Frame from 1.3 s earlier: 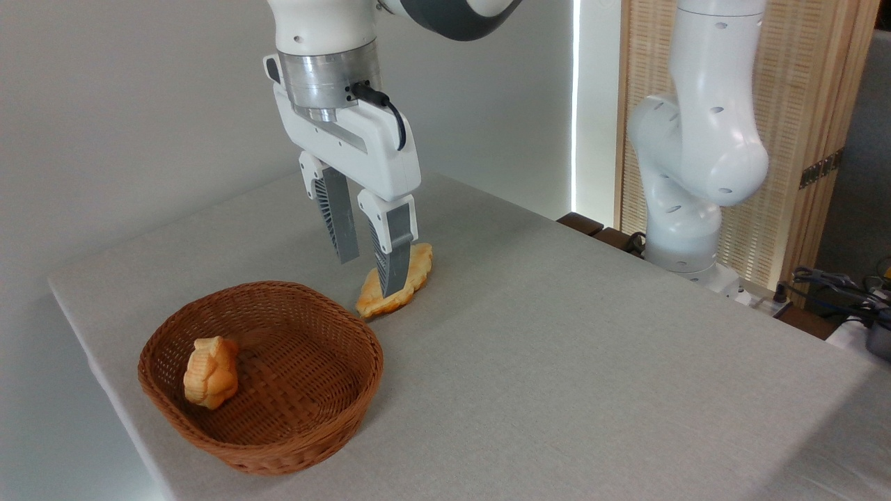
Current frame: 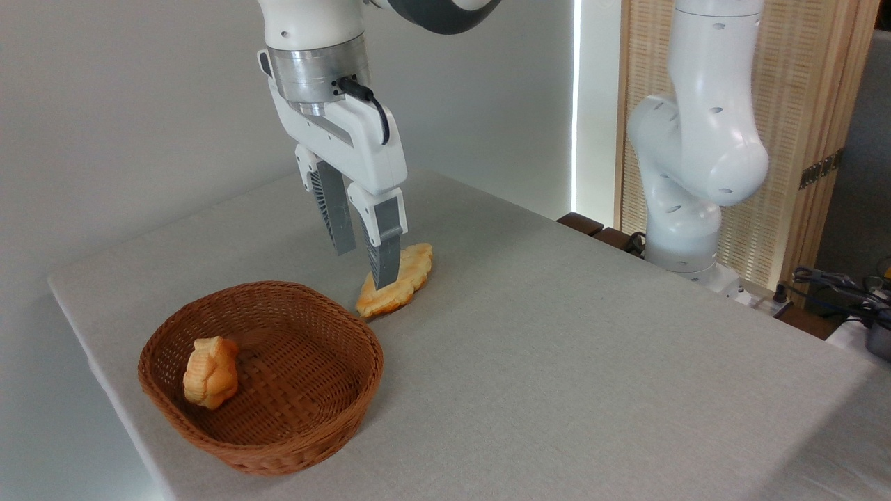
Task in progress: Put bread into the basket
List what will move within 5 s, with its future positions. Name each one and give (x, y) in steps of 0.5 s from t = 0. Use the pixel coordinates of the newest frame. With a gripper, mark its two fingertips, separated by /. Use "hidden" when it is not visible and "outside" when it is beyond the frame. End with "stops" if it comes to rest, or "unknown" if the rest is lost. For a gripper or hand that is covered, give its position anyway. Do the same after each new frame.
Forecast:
long ridged golden bread: (395, 281) (395, 281) (395, 281) (395, 281) (395, 281) (395, 281) (395, 282) (394, 283) (393, 282) (393, 281) (378, 268)
white gripper with grey fingers: (343, 255)/(381, 288) (343, 253)/(383, 287) (343, 251)/(385, 286) (360, 252)/(398, 284) (364, 262)/(407, 286) (365, 272)/(411, 290) (368, 278)/(414, 294) (366, 283)/(412, 299) (365, 282)/(410, 298) (370, 280)/(400, 294) (357, 267)/(381, 279)

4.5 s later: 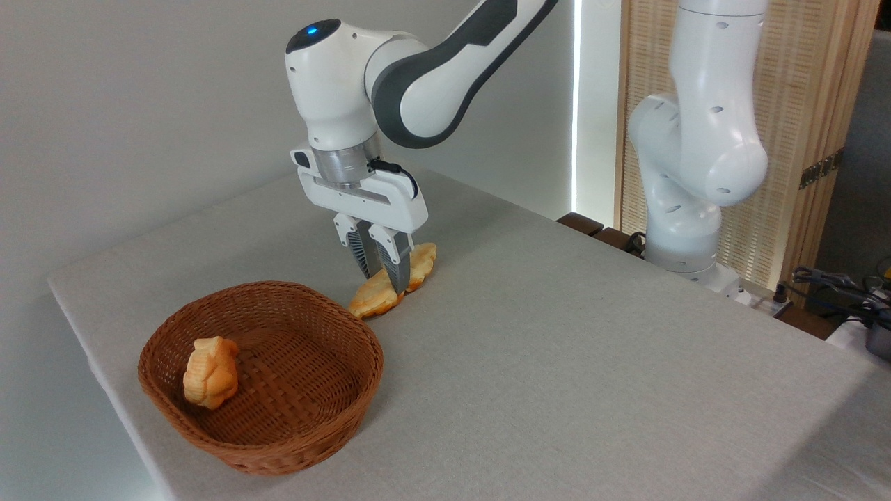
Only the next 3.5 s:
long ridged golden bread: (393, 281) (378, 268) (339, 281) (290, 304) (241, 327) (251, 383) stops
white gripper with grey fingers: (370, 280)/(400, 294) (357, 267)/(381, 279) (318, 271)/(343, 287) (268, 282)/(295, 306) (217, 294)/(248, 324) (269, 274)/(311, 309) (321, 261)/(365, 291) (337, 260)/(381, 289)

